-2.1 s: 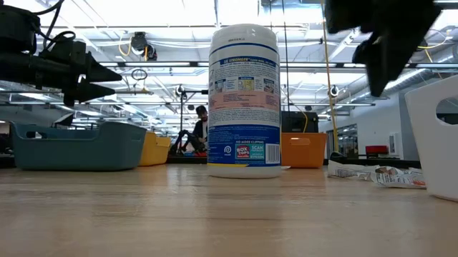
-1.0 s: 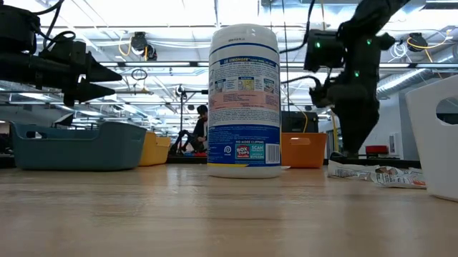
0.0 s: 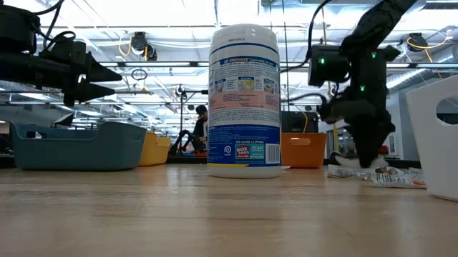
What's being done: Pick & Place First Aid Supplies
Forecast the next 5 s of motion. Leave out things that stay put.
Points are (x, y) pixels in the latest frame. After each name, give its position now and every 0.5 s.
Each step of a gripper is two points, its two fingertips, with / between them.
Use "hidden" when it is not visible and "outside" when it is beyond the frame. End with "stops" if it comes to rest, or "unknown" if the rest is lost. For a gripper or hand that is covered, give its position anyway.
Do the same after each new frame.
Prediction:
white gauze roll: (361, 162) (372, 128) (389, 105) hidden hidden hidden hidden hidden hidden hidden hidden
robot's right gripper: (366, 158)/(366, 158) (378, 125)/(378, 125) (388, 103)/(388, 103) outside outside outside outside outside/(423, 106) (353, 105)/(329, 108) (290, 113)/(273, 114) (283, 141)/(266, 142)

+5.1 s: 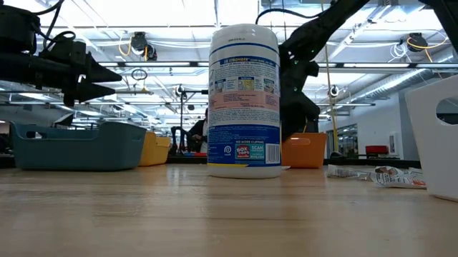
white gauze packet: (272, 167) (272, 167) (274, 155) (276, 136) (299, 116) (351, 97) (407, 76) hidden hidden hidden hidden
robot's right gripper: (280, 145)/(263, 145) (287, 164)/(269, 160) (281, 164)/(274, 162) (272, 141)/(272, 141) (293, 115)/(293, 115) (349, 100)/(349, 100) (409, 72)/(409, 72) outside outside outside (414, 83)/(384, 99)

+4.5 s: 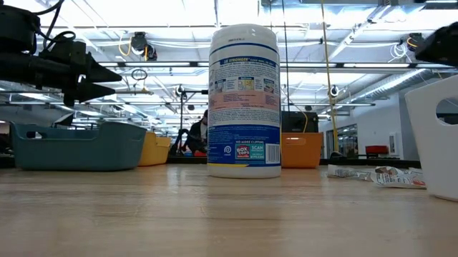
flat white pad packet: hidden hidden hidden hidden hidden hidden hidden hidden hidden (305, 110) (348, 103)
robot's right gripper: outside (414, 83)/(384, 99) (344, 110)/(339, 114) (311, 115)/(313, 116) (256, 113)/(259, 113) (247, 149)/(251, 147) (250, 161)/(251, 159) (251, 161)/(251, 161) (243, 121)/(243, 121) (273, 105)/(273, 105) (341, 102)/(341, 102)

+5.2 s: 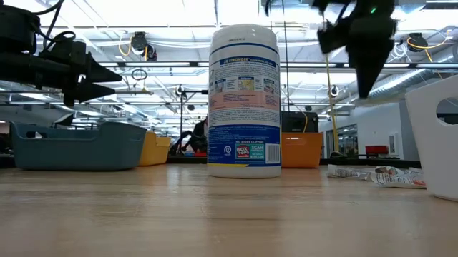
small printed sachet: (391, 172) (391, 172) (391, 172) (391, 172) (391, 172) (391, 172) (391, 172) (397, 175) (381, 158) (351, 130) (320, 116)
disinfecting wipes canister: (244, 101) (244, 101) (244, 101) (244, 101) (244, 101) (244, 101) (244, 101) (244, 101) (241, 102) (237, 102) (234, 103)
robot's right gripper: (363, 93)/(363, 93) (436, 61)/(436, 61) outside outside outside/(414, 87) (396, 125)/(366, 126) (388, 154)/(358, 150) (417, 158)/(381, 159) (403, 169)/(402, 169) (352, 127)/(352, 127) (318, 107)/(318, 107)

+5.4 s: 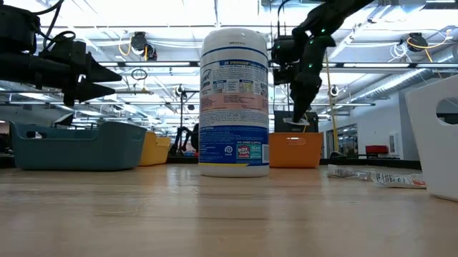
small printed sachet: (296, 121) (293, 138) (293, 143) hidden hidden hidden hidden hidden hidden hidden hidden
small white and red sachet: (425, 176) (425, 176) (425, 176) (425, 176) (425, 176) (425, 176) (425, 176) (425, 176) (420, 165) (374, 125) (324, 111)
robot's right gripper: (299, 118)/(299, 118) (292, 133)/(292, 133) (286, 140)/(286, 140) (290, 119)/(294, 120) (301, 102)/(313, 103) (333, 94)/(351, 97) (398, 116)/(418, 116) (422, 163)/(443, 164) (425, 160)/(426, 160) (374, 120)/(374, 120) (327, 107)/(327, 107)

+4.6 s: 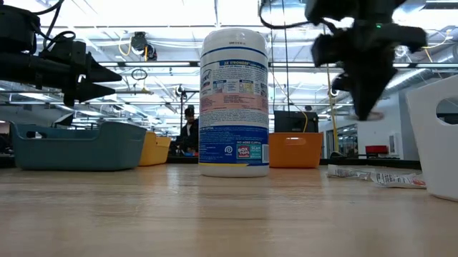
small white and red sachet: (365, 116) (313, 109) (298, 131) hidden hidden hidden hidden hidden hidden hidden hidden
robot's right gripper: (363, 115)/(363, 115) (316, 107)/(316, 107) (300, 127)/(300, 127) (293, 139)/(293, 139) (291, 139)/(288, 137) (302, 118)/(304, 119) (307, 108)/(308, 112) (324, 103)/(321, 107) (336, 144)/(331, 145) (362, 164)/(354, 163) (353, 163)/(352, 163)

